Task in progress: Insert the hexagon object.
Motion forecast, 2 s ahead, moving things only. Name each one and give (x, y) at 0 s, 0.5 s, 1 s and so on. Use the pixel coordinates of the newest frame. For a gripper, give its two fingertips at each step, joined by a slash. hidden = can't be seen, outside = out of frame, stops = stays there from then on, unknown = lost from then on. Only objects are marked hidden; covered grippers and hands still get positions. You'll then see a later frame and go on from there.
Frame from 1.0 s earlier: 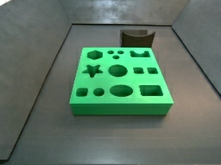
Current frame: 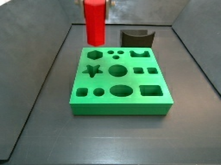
red hexagonal peg: (95, 22) (95, 35) (93, 39) (93, 39) (95, 48)
robot gripper: (84, 18)/(107, 19) (85, 32)/(105, 32) (83, 36)/(102, 37) (83, 36)/(103, 37) (85, 45)/(104, 46)

